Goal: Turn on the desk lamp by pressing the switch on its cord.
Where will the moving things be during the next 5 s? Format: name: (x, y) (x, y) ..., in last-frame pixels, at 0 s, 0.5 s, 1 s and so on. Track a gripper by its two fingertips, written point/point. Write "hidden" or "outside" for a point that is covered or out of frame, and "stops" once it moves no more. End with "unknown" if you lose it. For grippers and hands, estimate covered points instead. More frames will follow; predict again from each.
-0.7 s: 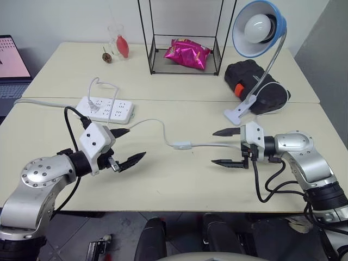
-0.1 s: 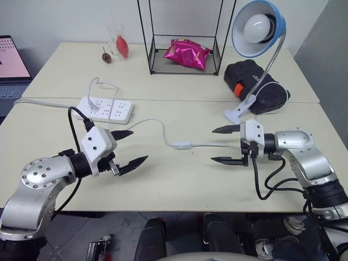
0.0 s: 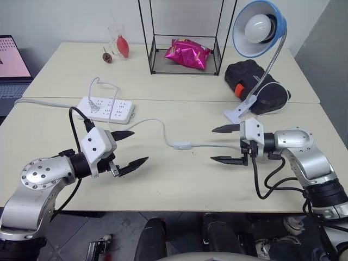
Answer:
white inline cord switch: (182, 145) (182, 145) (182, 145) (181, 145) (178, 144) (174, 145) (172, 147) (173, 148) (174, 148) (173, 150) (171, 152)
left gripper: (135, 133)/(149, 157) (140, 137)/(151, 163) (143, 140)/(153, 167) (144, 142)/(153, 170) (148, 141)/(156, 168) (159, 136)/(165, 163) (167, 136)/(172, 158) (173, 144)/(175, 154) (174, 145)/(176, 152) (172, 145)/(174, 157) (170, 146)/(171, 162)
right gripper: (212, 131)/(210, 158) (198, 132)/(197, 155) (189, 133)/(188, 153) (187, 137)/(186, 150) (184, 141)/(184, 147) (180, 141)/(180, 148) (177, 143)/(177, 150) (178, 144)/(179, 151) (179, 144)/(179, 151) (178, 146)/(178, 153) (176, 148)/(177, 155)

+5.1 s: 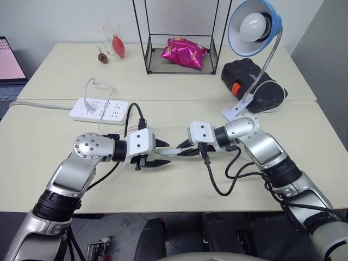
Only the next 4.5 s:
white inline cord switch: (171, 152) (172, 152) (171, 152) (169, 150) (170, 151) (171, 152) (171, 150) (171, 146) (171, 141) (171, 142)
left gripper: (170, 145)/(171, 162) (171, 149)/(172, 159) (170, 148)/(172, 158) (170, 144)/(171, 160) (170, 147)/(172, 158) (172, 150)/(173, 157) (168, 145)/(169, 158) (158, 141)/(161, 159) (146, 143)/(152, 160) (141, 136)/(150, 153)
right gripper: (176, 148)/(177, 155) (176, 148)/(177, 155) (176, 148)/(176, 155) (175, 147)/(175, 154) (175, 147)/(175, 154) (175, 148)/(176, 155) (176, 147)/(176, 154) (176, 143)/(176, 150) (179, 135)/(179, 146) (190, 125)/(189, 150)

